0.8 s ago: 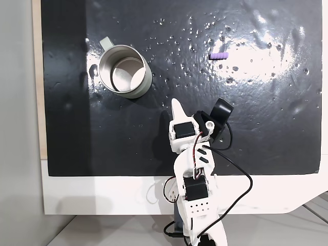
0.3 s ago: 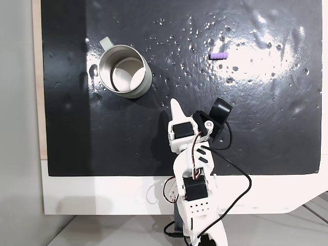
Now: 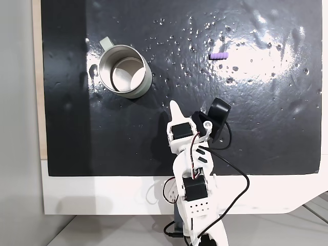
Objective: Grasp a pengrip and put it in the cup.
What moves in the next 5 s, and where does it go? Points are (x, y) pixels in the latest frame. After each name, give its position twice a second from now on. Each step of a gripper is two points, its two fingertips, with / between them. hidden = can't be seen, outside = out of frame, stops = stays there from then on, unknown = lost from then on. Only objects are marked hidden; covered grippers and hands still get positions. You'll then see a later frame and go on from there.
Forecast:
purple pen grip: (219, 56) (219, 56) (219, 56) (219, 56) (219, 56) (219, 56) (219, 57) (220, 58) (222, 59) (222, 57) (204, 56)
gripper: (179, 103)/(179, 103) (183, 105)/(183, 105) (201, 86)/(201, 86) (217, 72)/(222, 55) (226, 65)/(235, 38) (223, 65)/(228, 42) (222, 63)/(225, 42) (222, 63)/(223, 61) (226, 60)/(226, 59) (233, 61)/(233, 60) (198, 59)/(198, 58)

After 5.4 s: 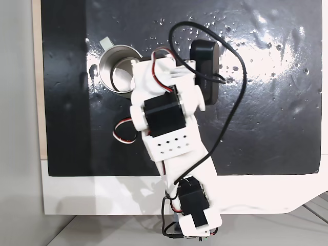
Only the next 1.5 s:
gripper: (153, 73)/(153, 72) (129, 76)/(128, 75) (123, 72)/(119, 59) (124, 73)/(111, 30)

